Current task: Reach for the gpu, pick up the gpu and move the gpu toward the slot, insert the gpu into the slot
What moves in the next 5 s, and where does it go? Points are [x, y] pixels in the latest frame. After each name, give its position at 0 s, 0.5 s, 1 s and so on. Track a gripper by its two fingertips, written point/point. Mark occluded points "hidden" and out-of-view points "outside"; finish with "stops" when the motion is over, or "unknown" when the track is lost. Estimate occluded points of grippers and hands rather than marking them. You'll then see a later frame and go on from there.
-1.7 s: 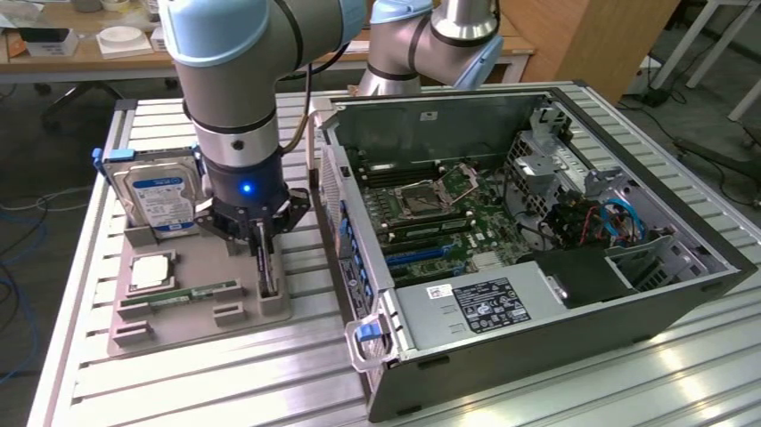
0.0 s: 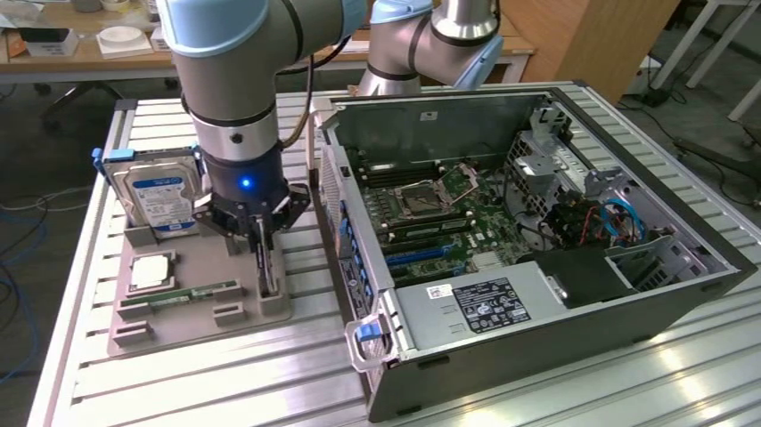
graphics card: [263, 243] [261, 235] [259, 227] [258, 220] [255, 210] [254, 201] [253, 193] [251, 186] [250, 179] [249, 172] [248, 165]
gripper: [270, 245]/[257, 247] [268, 239]/[256, 240] [267, 231]/[254, 233] [266, 224]/[252, 225] [264, 215]/[250, 217] [263, 206]/[249, 208] [262, 199]/[247, 200] [260, 192]/[246, 194] [259, 186]/[245, 188] [259, 181]/[243, 183] [257, 175]/[242, 176]

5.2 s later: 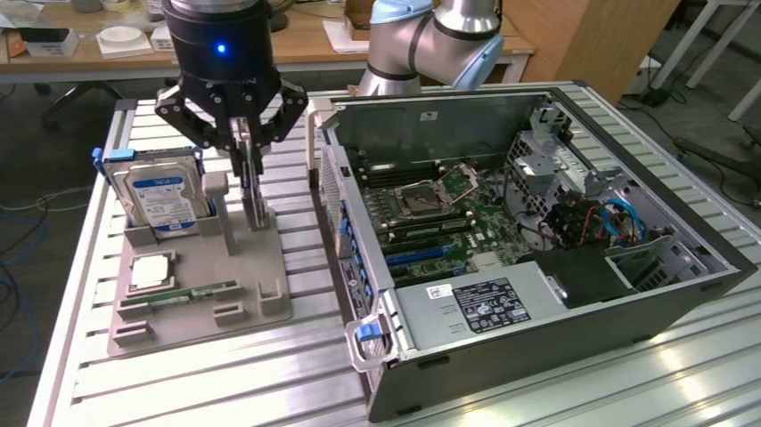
graphics card: [247, 163] [246, 156] [245, 149] [243, 142] [243, 136] [247, 134] [255, 133] [262, 132] [269, 132] [284, 131] [298, 130]
gripper: [257, 172]/[242, 173] [256, 165]/[240, 166] [255, 158]/[239, 160] [254, 151]/[237, 153] [252, 145]/[236, 147] [257, 144]/[241, 145] [265, 143]/[248, 145] [269, 144]/[253, 145] [277, 142]/[261, 143] [290, 141]/[274, 142] [304, 139]/[288, 141]

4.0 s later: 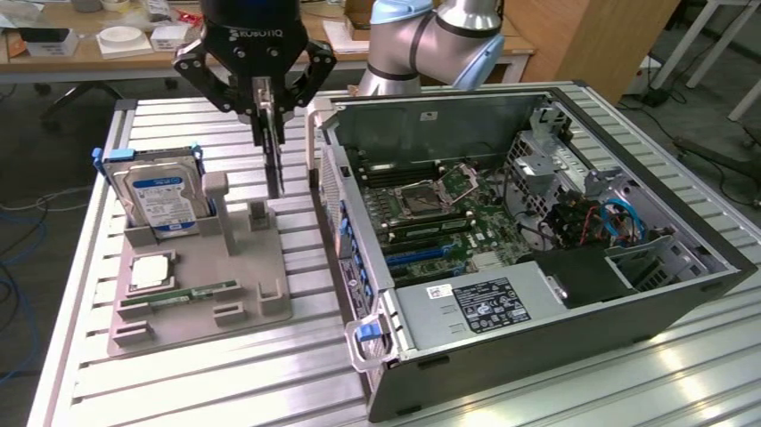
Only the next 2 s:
graphics card: [269, 132] [284, 131] [298, 130] [313, 129] [322, 128]
gripper: [277, 142]/[261, 143] [290, 141]/[274, 142] [304, 139]/[288, 141] [317, 138]/[302, 139] [330, 137]/[315, 138]

